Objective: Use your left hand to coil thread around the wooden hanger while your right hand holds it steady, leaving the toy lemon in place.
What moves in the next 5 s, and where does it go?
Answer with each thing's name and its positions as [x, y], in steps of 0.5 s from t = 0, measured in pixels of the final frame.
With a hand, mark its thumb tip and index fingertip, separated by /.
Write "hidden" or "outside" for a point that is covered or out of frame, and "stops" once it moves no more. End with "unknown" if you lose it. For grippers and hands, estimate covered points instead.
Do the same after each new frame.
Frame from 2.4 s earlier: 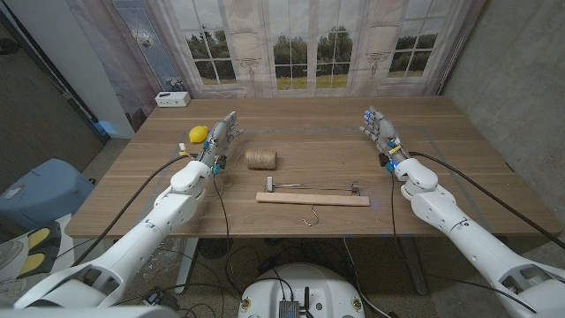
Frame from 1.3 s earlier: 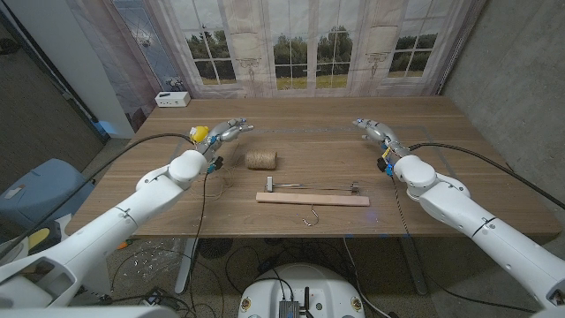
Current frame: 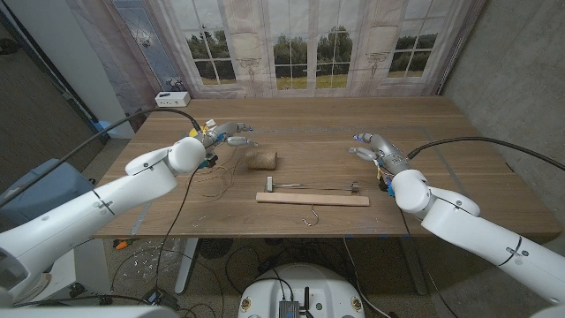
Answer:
wooden clip hanger: [313, 197] [313, 197] [313, 197] [313, 197] [313, 197] [313, 197] [313, 197] [313, 197] [313, 195] [316, 181] [321, 173]
right robot hand: [349, 150]/[354, 138] [353, 161]/[354, 147] [355, 172]/[352, 155] [350, 179]/[346, 163] [346, 185]/[340, 170] [341, 191]/[335, 175] [335, 197]/[330, 181] [331, 203]/[324, 188] [333, 203]/[326, 190] [335, 194]/[331, 178] [341, 188]/[336, 172]

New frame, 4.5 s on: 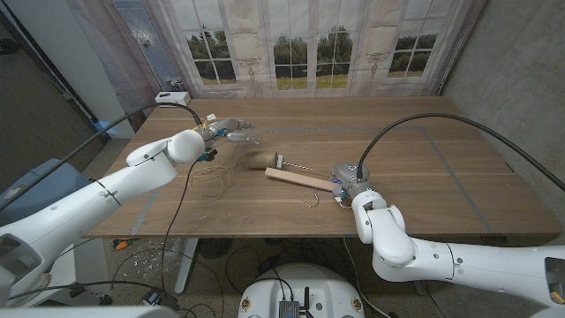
wooden clip hanger: [316, 181] [321, 173] [329, 158] [336, 144] [340, 137] stops
left robot hand: [259, 143]/[252, 126] [257, 143]/[251, 125] [256, 144]/[249, 126] [255, 148]/[250, 130] [260, 151]/[258, 133] [263, 155]/[264, 138] [265, 162]/[267, 144] [263, 168]/[267, 147] stops
right robot hand: [335, 194]/[331, 178] [341, 188]/[336, 172] [349, 175]/[346, 160] [356, 166]/[354, 149] [359, 162]/[359, 145] stops

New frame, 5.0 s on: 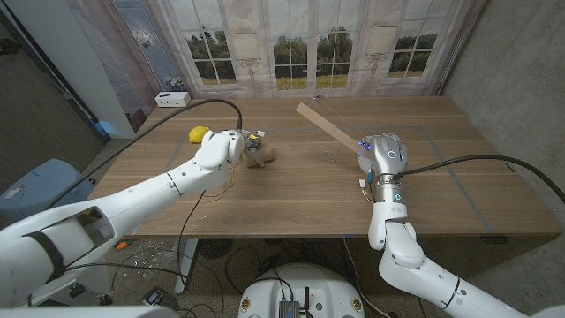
wooden clip hanger: [341, 133] [341, 133] [340, 133] [335, 132] [330, 132] [324, 138] [313, 142] [301, 143] [293, 140] [293, 133] [297, 125]
spool of brown twine: [260, 155] [256, 155] [260, 137] [258, 115] [256, 93] [257, 72] [267, 54] [279, 41] [298, 30] [308, 24] [313, 27]
left robot hand: [263, 166]/[263, 144] [259, 168]/[260, 145] [265, 148]/[261, 126] [265, 126]/[259, 103] [266, 103]/[256, 80] [268, 84]/[257, 57] [276, 67]/[266, 39] [290, 56]/[280, 26] [309, 46]/[299, 13] [322, 42]/[309, 6] [324, 45]/[316, 8]
right robot hand: [360, 159]/[360, 143] [360, 159]/[360, 143] [358, 157]/[358, 142] [355, 156]/[354, 141] [351, 155]/[350, 140] [345, 158]/[343, 144] [334, 159]/[332, 145] [324, 157]/[320, 145] [317, 153]/[313, 140] [318, 145]/[313, 134] [322, 137]/[318, 125]

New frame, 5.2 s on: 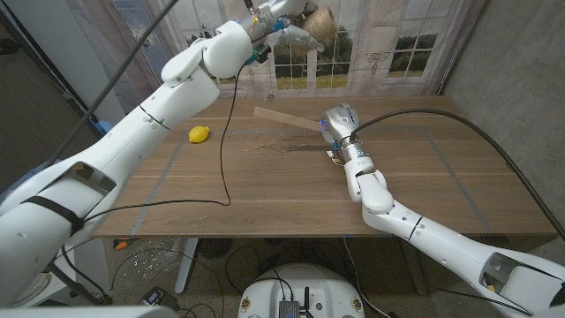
wooden clip hanger: [299, 121] [301, 115] [307, 105] [321, 93] [335, 81] [339, 76] [337, 73] [318, 84] [298, 106] [290, 125] [288, 132]
spool of brown twine: [313, 31] [318, 41] [313, 60] [299, 85] [282, 102] [264, 110] [245, 112] [237, 100] [241, 78] [249, 58] [266, 45]
left robot hand: [322, 49]/[318, 11] [328, 59]/[321, 20] [322, 76]/[315, 41] [309, 96]/[302, 69] [294, 108]/[284, 88] [277, 113]/[264, 98] [258, 114]/[245, 102] [250, 99]/[236, 91] [253, 80]/[241, 69] [263, 61]/[248, 49] [280, 48]/[264, 36]
right robot hand: [324, 133]/[320, 122] [326, 129]/[322, 118] [331, 122]/[329, 110] [341, 115]/[341, 101] [353, 108]/[355, 95] [357, 105]/[360, 91] [355, 102]/[359, 88] [340, 106]/[342, 92] [324, 123]/[323, 110] [317, 136]/[313, 125] [315, 142]/[310, 130]

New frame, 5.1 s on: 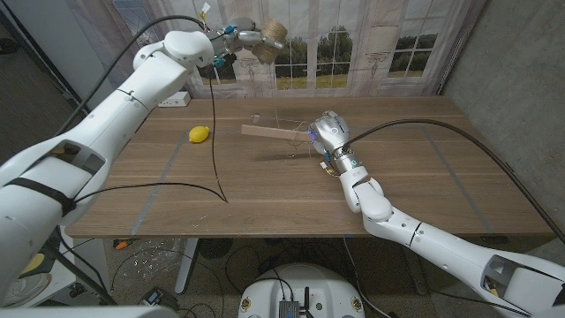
wooden clip hanger: [288, 133] [291, 131] [294, 127] [301, 114] [314, 100] [319, 92] [324, 84] [319, 85] [305, 92] [284, 106] [268, 123]
spool of brown twine: [269, 42] [286, 42] [301, 46] [306, 67] [300, 88] [285, 101] [270, 114] [252, 116] [239, 111] [237, 98] [244, 81]
left robot hand: [283, 46]/[267, 34] [300, 47]/[284, 32] [314, 53]/[300, 33] [317, 74]/[307, 52] [309, 94]/[301, 75] [295, 105]/[285, 90] [281, 115]/[269, 105] [264, 116]/[252, 107] [252, 111]/[238, 102] [250, 99]/[235, 89] [257, 83]/[243, 72]
right robot hand: [314, 143]/[310, 132] [316, 142]/[312, 131] [318, 140]/[315, 129] [325, 130]/[323, 119] [333, 121]/[331, 109] [337, 117]/[337, 104] [341, 112]/[343, 99] [338, 112]/[340, 99] [328, 116]/[328, 103] [312, 125]/[308, 113] [300, 136]/[295, 124]

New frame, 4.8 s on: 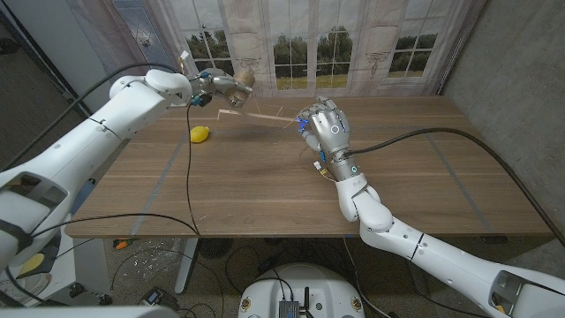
wooden clip hanger: [271, 117] [263, 131] [260, 138] [260, 139] [273, 131] [282, 116] [288, 98] [296, 86] [302, 81] [303, 84] [304, 86]
spool of brown twine: [239, 88] [252, 70] [265, 57] [277, 49] [285, 50] [288, 61] [287, 75] [279, 91] [266, 99] [254, 105] [247, 108]
left robot hand: [252, 90]/[237, 79] [264, 73]/[250, 60] [278, 62]/[263, 46] [291, 55]/[275, 37] [298, 58]/[283, 38] [299, 68]/[288, 47] [297, 82]/[286, 62] [289, 95]/[278, 79] [276, 101]/[265, 89] [265, 105]/[253, 95] [259, 108]/[245, 99]
right robot hand: [304, 133]/[298, 120] [295, 142]/[290, 130] [291, 146]/[286, 134] [291, 146]/[286, 134] [299, 142]/[295, 132] [305, 133]/[303, 122] [310, 121]/[310, 109] [316, 112]/[316, 98] [320, 108]/[322, 94] stops

